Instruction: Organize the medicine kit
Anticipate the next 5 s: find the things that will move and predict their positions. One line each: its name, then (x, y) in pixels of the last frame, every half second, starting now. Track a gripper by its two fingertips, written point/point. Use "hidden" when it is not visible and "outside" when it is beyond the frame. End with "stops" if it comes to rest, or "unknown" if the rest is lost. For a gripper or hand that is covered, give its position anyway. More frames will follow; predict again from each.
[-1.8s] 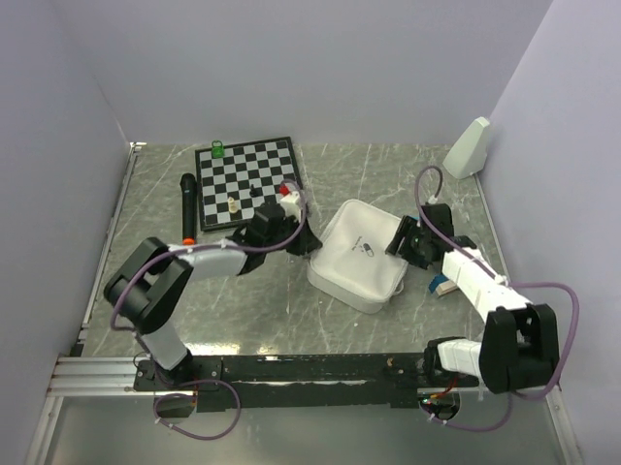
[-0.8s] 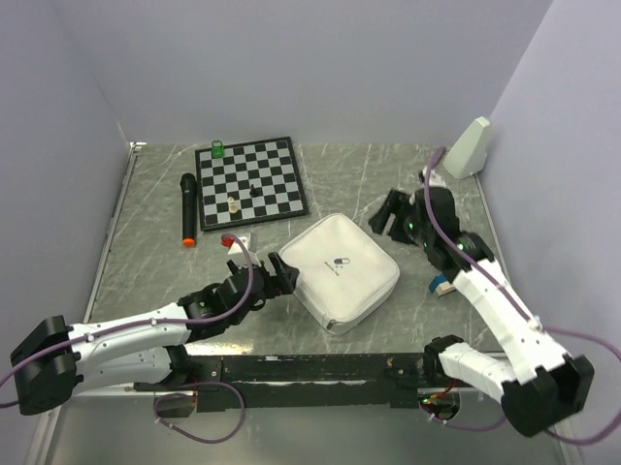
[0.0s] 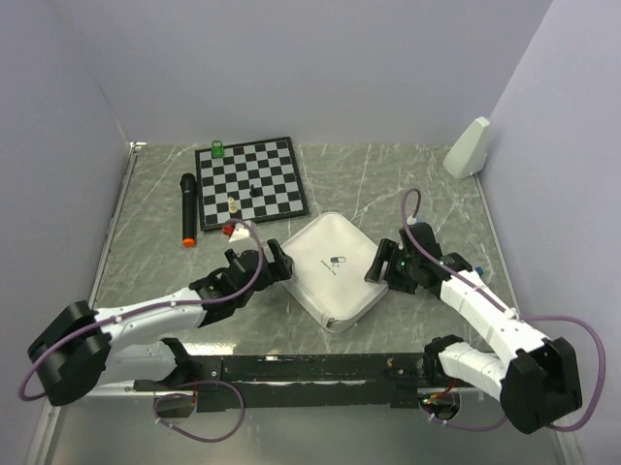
white zippered medicine case: (335, 270) (314, 259) (310, 257) stops
robot's left gripper: (262, 265)/(290, 259) (252, 267)/(278, 261) (260, 255)/(285, 250) (280, 256)/(305, 253) (279, 256)/(304, 251) (279, 256)/(303, 251) (278, 255)/(302, 250) (279, 256)/(302, 251) (278, 255)/(301, 251) (279, 256)/(297, 254) (278, 256)/(298, 254)
robot's right gripper: (366, 277)/(388, 285) (341, 249)/(362, 255) (340, 257)/(363, 257) (330, 303)/(350, 298) (320, 300)/(343, 297) (346, 298)/(357, 298) (327, 303)/(347, 298) (327, 304)/(341, 299) (333, 301)/(336, 301) (357, 298)/(357, 298) (345, 297)/(363, 293)

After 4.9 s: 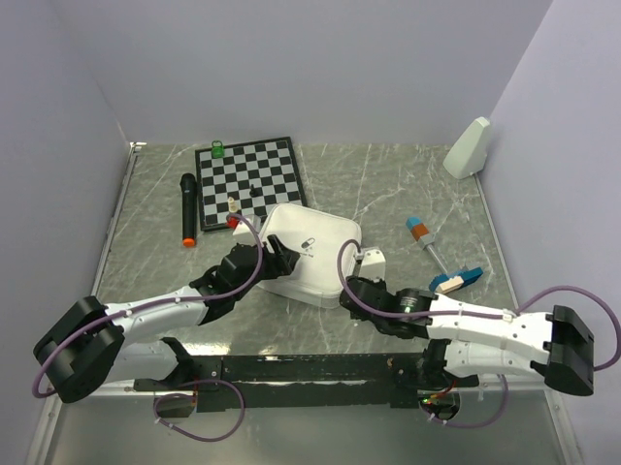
white zippered medicine case: (308, 255) (304, 254) (300, 253) (298, 253) (298, 253) (309, 252) (320, 250) stops
robot's left gripper: (278, 256)/(297, 254) (277, 257)/(297, 254) (262, 258)/(284, 255) (234, 272)/(258, 258) (254, 283)/(280, 272) (258, 273)/(282, 266) (266, 252)/(287, 244) (263, 249)/(287, 238) (276, 262)/(299, 255) stops
robot's right gripper: (352, 300)/(366, 297) (343, 295)/(360, 291) (335, 296)/(353, 288) (344, 256)/(367, 256) (345, 248)/(354, 250) (349, 256)/(352, 256) (343, 279)/(359, 275) (323, 302)/(348, 289) (315, 295)/(337, 283) (311, 298)/(327, 290) (315, 297)/(325, 292)

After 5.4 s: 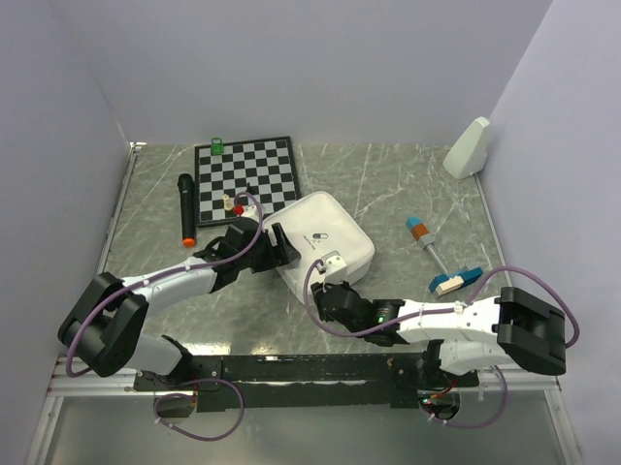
white zippered medicine case: (320, 248) (320, 248) (322, 246) (324, 245) (325, 244) (336, 242) (340, 245) (336, 247) (330, 248) (329, 248) (339, 251)
robot's left gripper: (276, 262)/(299, 255) (277, 262)/(299, 255) (278, 263)/(300, 257) (278, 263)/(300, 256) (286, 265)/(308, 258) (304, 268)/(310, 266) (303, 261)/(303, 261) (300, 262)/(300, 262) (281, 256)/(281, 256) (265, 251)/(265, 251) (262, 262)/(287, 252)
robot's right gripper: (315, 297)/(326, 291) (318, 295)/(320, 294) (323, 294)/(324, 294) (329, 292)/(331, 291) (334, 288)/(334, 288) (336, 287)/(336, 287) (332, 290)/(332, 290) (351, 291)/(351, 291) (372, 288)/(372, 288) (376, 283)/(376, 283) (385, 283)/(385, 283)

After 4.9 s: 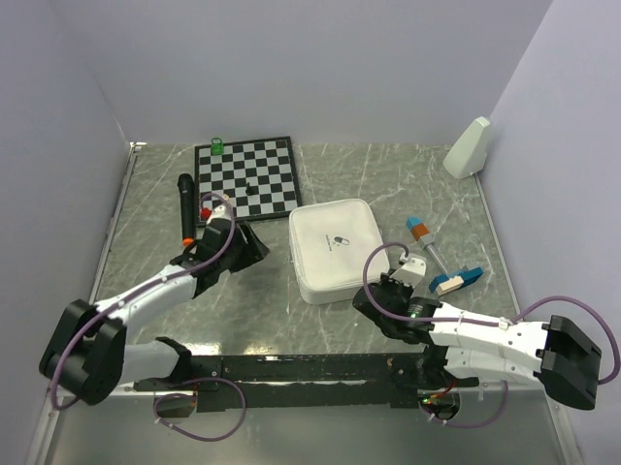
white zippered medicine case: (339, 251) (339, 251) (338, 249) (331, 246) (324, 246) (319, 246) (313, 247) (311, 247) (311, 249) (308, 253) (301, 261)
black microphone with orange end: (186, 209) (186, 209) (186, 209) (186, 209) (185, 210) (182, 211) (173, 212) (160, 215) (150, 218) (141, 221) (135, 223)
robot's left gripper: (251, 258)/(268, 251) (293, 294)/(318, 282) (301, 288)/(316, 278) (294, 274)/(294, 274) (277, 271)/(277, 271) (273, 270)/(273, 269) (262, 267)/(262, 267) (261, 267)/(261, 266) (260, 267)/(261, 267) (244, 251)/(245, 251) (232, 246)/(251, 236)
robot's right gripper: (385, 283)/(385, 283) (385, 283)/(385, 283) (383, 283)/(383, 283) (374, 284)/(374, 284) (362, 284)/(362, 284) (357, 286)/(357, 286) (346, 288)/(346, 288) (346, 289)/(346, 289) (354, 280)/(354, 280) (357, 275)/(374, 276) (358, 267)/(380, 265)

